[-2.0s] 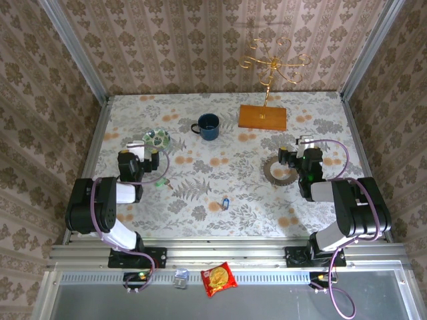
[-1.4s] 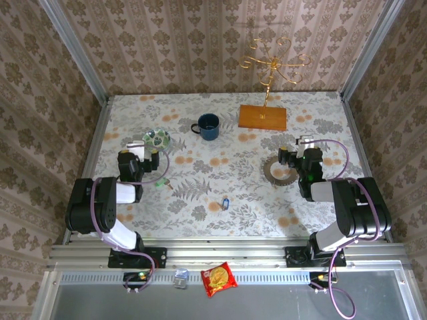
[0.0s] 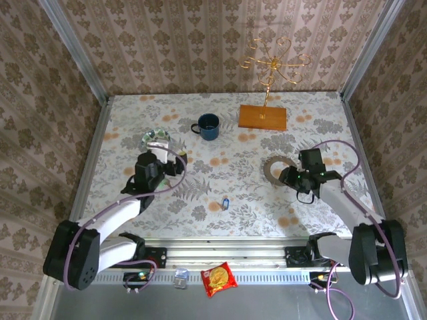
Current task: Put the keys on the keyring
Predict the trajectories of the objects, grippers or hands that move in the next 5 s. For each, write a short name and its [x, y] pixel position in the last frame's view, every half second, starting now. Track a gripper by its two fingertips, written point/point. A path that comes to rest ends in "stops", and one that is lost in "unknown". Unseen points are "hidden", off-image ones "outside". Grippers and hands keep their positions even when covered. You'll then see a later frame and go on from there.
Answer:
large metal keyring disc with small rings: [280, 171] [280, 171] [280, 171] [280, 170] [277, 164] [262, 160] [239, 161] [228, 171] [227, 176] [226, 178] [227, 181]
robot's left gripper: [163, 149]/[183, 152] [183, 159]/[202, 164] [182, 158]/[202, 162] [182, 158]/[202, 162] [179, 151]/[198, 155] [174, 136]/[196, 144] [189, 135]/[199, 145] [213, 156]/[215, 163] [222, 169]/[223, 175] [223, 172]/[223, 172] [226, 172]/[226, 173]
robot's right gripper: [281, 177]/[288, 180] [277, 183]/[280, 184] [277, 184]/[279, 185] [277, 185]/[277, 185] [278, 172]/[278, 172] [263, 148]/[263, 148] [242, 147]/[242, 147] [231, 162]/[231, 161] [225, 170]/[225, 169] [223, 172]/[223, 172] [228, 171]/[229, 161]

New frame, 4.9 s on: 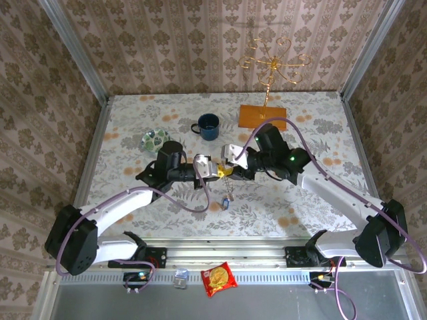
robot's right gripper: [224, 171]/[225, 163] [234, 170]/[236, 161] [232, 181]/[232, 173] [233, 180]/[234, 174] [238, 178]/[239, 174] [235, 175]/[236, 168] [231, 174]/[232, 169] [231, 171]/[231, 167] [229, 168]/[229, 168] [226, 171]/[226, 171] [236, 169]/[237, 163]

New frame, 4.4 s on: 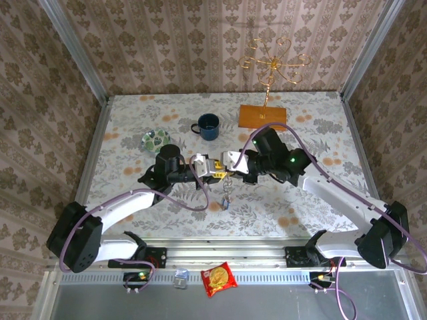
robot's right gripper: [227, 171]/[227, 171] [234, 170]/[234, 163] [230, 170]/[231, 163] [226, 169]/[226, 168] [224, 170]/[224, 170] [228, 173]/[228, 164] [228, 171]/[228, 163] [225, 169]/[225, 169] [224, 170]/[224, 170] [231, 174]/[232, 165] [227, 169]/[227, 169]

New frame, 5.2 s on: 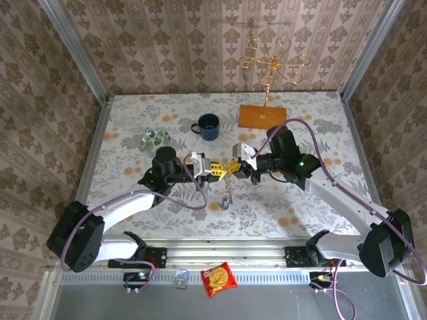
robot's right gripper: [227, 170]/[227, 170] [225, 172]/[225, 172] [226, 174]/[226, 173] [230, 174]/[230, 166] [227, 170]/[227, 170] [227, 173]/[227, 172] [227, 174]/[227, 174] [233, 176]/[234, 168] [228, 172]/[229, 167] stops

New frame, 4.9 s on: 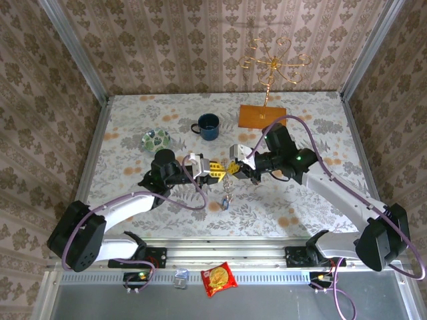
large metal keyring disc with small rings: [227, 181] [226, 182] [224, 182] [220, 183] [220, 186] [221, 187] [222, 189] [219, 189] [217, 191] [213, 194] [212, 195]
robot's left gripper: [226, 169]/[226, 172] [226, 169]/[226, 173] [226, 172]/[226, 173] [221, 166]/[221, 167] [221, 175]/[221, 176] [222, 178]/[222, 179] [222, 179]/[222, 180] [222, 179]/[222, 180] [216, 183]/[217, 187] [207, 179]/[209, 187] [210, 184]/[211, 185]
robot's right gripper: [227, 172]/[227, 172] [228, 175]/[228, 175] [227, 176]/[227, 171] [239, 176]/[242, 169] [234, 184]/[236, 176] [227, 184]/[228, 177] [225, 183]/[226, 176] [221, 181]/[221, 180] [216, 186]/[216, 185] [212, 185]/[212, 185] [210, 188]/[210, 187]

